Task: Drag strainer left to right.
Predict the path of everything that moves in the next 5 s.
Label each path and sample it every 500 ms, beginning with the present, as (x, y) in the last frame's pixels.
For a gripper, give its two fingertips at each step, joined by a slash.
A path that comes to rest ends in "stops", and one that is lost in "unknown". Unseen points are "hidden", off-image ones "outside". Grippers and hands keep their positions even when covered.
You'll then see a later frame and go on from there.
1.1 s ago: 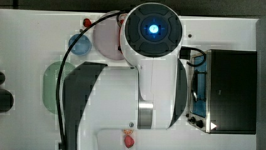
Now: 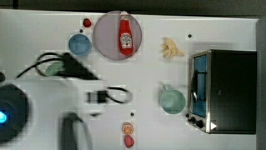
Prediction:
green oval strainer: (62, 88) (62, 88) (62, 88) (62, 88) (63, 88) (67, 87) (77, 88) (89, 89) (102, 89) (115, 89) (128, 90)
robot gripper: (53, 99)/(57, 102) (41, 95)/(44, 98) (46, 90)/(48, 93) (58, 85)/(59, 89) (63, 84)/(63, 87) (70, 82)/(70, 85) (82, 81)/(82, 85) (95, 82)/(95, 85) (107, 82)/(107, 85) (120, 81)/(120, 85) (134, 82)/(134, 85)

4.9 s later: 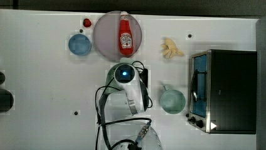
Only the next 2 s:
green oval strainer: (124, 89) (135, 91) (139, 91) stops
robot gripper: (130, 81)/(130, 84) (142, 83)/(142, 86) (145, 83)/(145, 86) (140, 90)/(142, 93) (141, 104)/(143, 107)

